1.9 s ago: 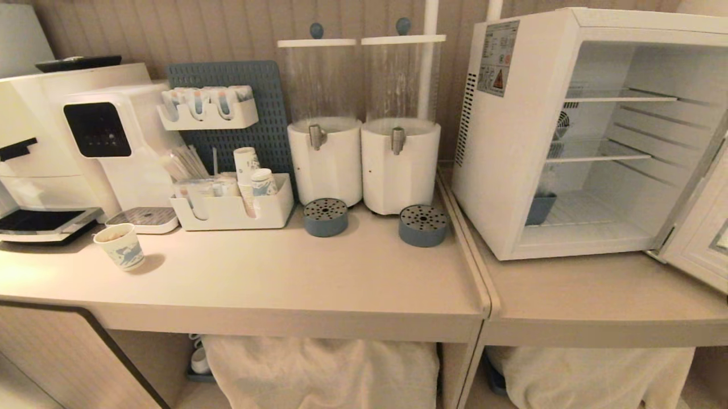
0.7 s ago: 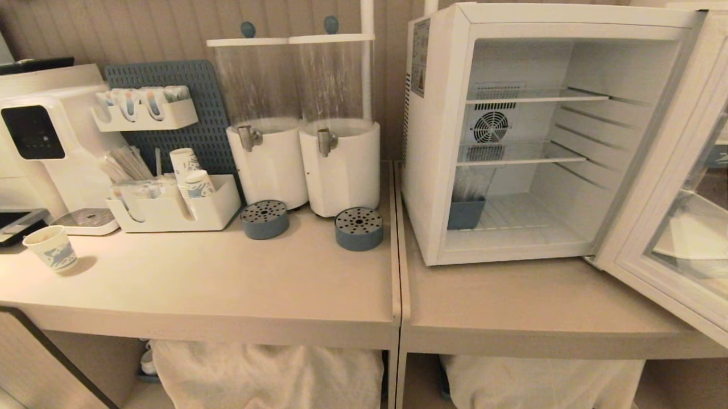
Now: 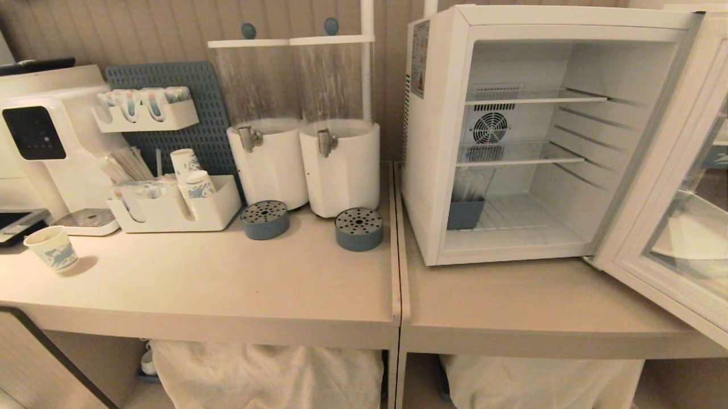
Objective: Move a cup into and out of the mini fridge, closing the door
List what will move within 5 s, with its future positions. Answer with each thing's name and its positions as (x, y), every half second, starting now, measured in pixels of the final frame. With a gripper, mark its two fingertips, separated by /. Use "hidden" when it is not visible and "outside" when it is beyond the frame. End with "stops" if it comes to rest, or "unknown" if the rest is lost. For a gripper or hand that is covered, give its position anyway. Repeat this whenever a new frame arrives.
white paper cup: hidden (596, 223) (565, 201) (537, 193) (526, 195) stops
robot's right gripper: outside (612, 234)/(642, 231) (524, 219)/(547, 219) (520, 199)/(544, 198) (506, 218)/(528, 217) (501, 223)/(521, 222) (506, 235)/(535, 235) (525, 234)/(561, 232) (638, 223)/(639, 223) outside outside

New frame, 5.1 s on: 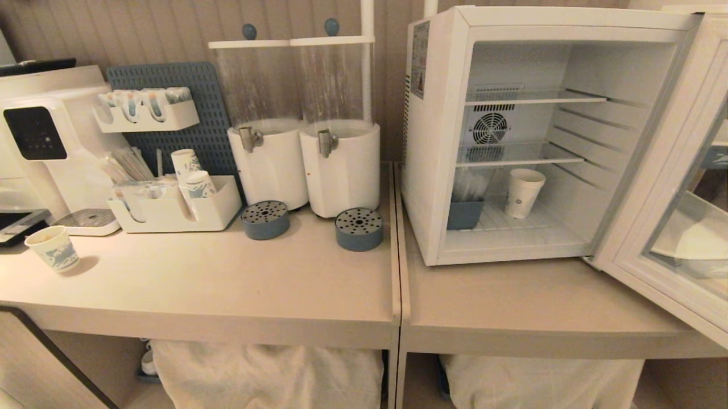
white paper cup: (523, 193) (523, 193) (491, 180) (465, 180) (430, 180) (399, 181) (389, 181) (389, 181) (389, 181) (389, 181) hidden
glass mini fridge door: (685, 173) (685, 173) (665, 168) (644, 171) (619, 175) (589, 177) (578, 177) (570, 179) (557, 182) (545, 185) (497, 183)
robot's right gripper: outside outside outside outside outside outside outside outside (720, 223)/(720, 224) (645, 265)/(644, 264) (590, 300)/(589, 299)

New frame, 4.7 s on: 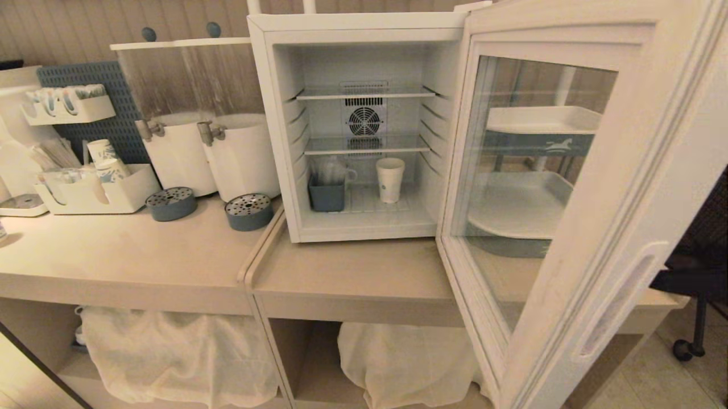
glass mini fridge door: (540, 186) (475, 181) (413, 173) (369, 149) (367, 142) (368, 137) stops
robot's right gripper: (633, 289)/(631, 288) (535, 261)/(535, 260) (425, 193)/(426, 193) (390, 162)/(391, 162) (403, 180)/(404, 180) (468, 186)/(469, 186) outside outside outside outside outside

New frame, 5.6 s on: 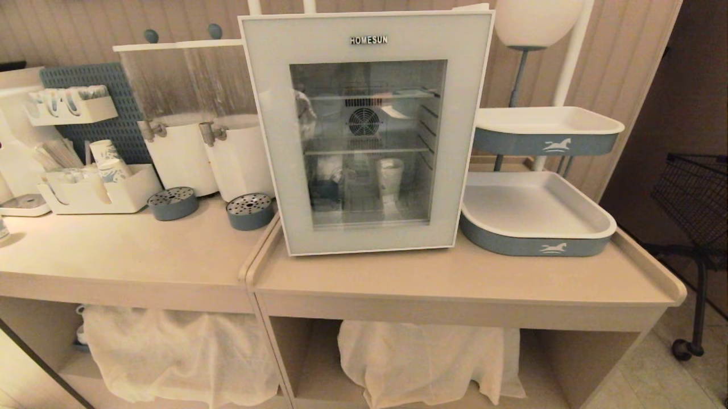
white paper cup: (389, 181) (398, 187) (407, 193) stops
glass mini fridge door: (369, 136) (379, 142) (390, 148) stops
robot's left gripper: outside outside outside outside outside outside outside (106, 99)/(107, 97) (185, 196)/(184, 206) (248, 186)/(246, 205) (271, 172)/(272, 194)

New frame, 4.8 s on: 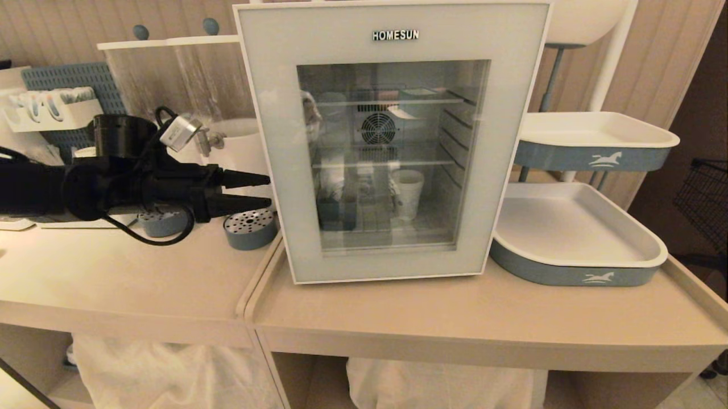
white paper cup: (407, 195) (407, 195) (408, 195) (412, 195) (417, 195) stops
glass mini fridge door: (390, 149) (390, 149) (392, 148) (403, 152) (420, 158) (437, 164) (439, 166) (439, 167) (440, 167) stops
robot's left gripper: (267, 174)/(268, 196) (274, 174)/(275, 193) (281, 176)/(281, 194) (286, 190)/(284, 208) (300, 198)/(296, 220) (329, 214)/(321, 256) (322, 255)/(296, 346) (317, 314)/outside (265, 223)/(268, 305) (305, 209)/(320, 255) (336, 208)/(358, 251)

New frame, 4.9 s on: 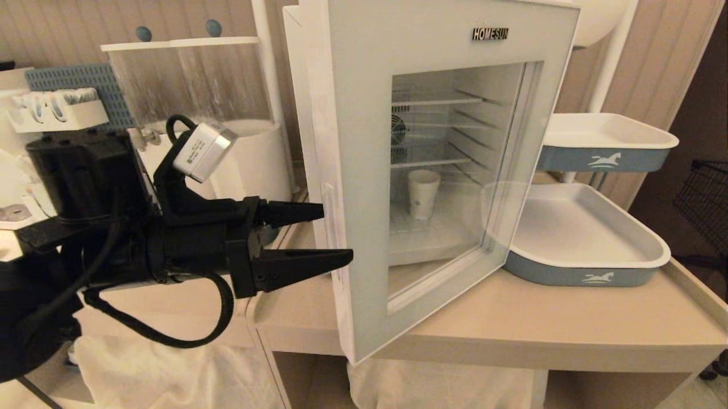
white paper cup: (422, 194) (422, 194) (422, 194) (422, 194) hidden hidden hidden hidden hidden (415, 181) (415, 181)
glass mini fridge door: (444, 168) (458, 180) (503, 199) (479, 199) (471, 197) (466, 190) (461, 184) (454, 174) (454, 174) (474, 180) (464, 177)
robot's left gripper: (334, 206)/(356, 250) (372, 229)/(398, 284) (404, 267)/outside (292, 319)/outside (288, 332)/outside (276, 330)/outside (278, 328)/outside (294, 292)/(316, 408) (362, 222)/(399, 263) (413, 263)/(454, 324) (430, 298)/outside

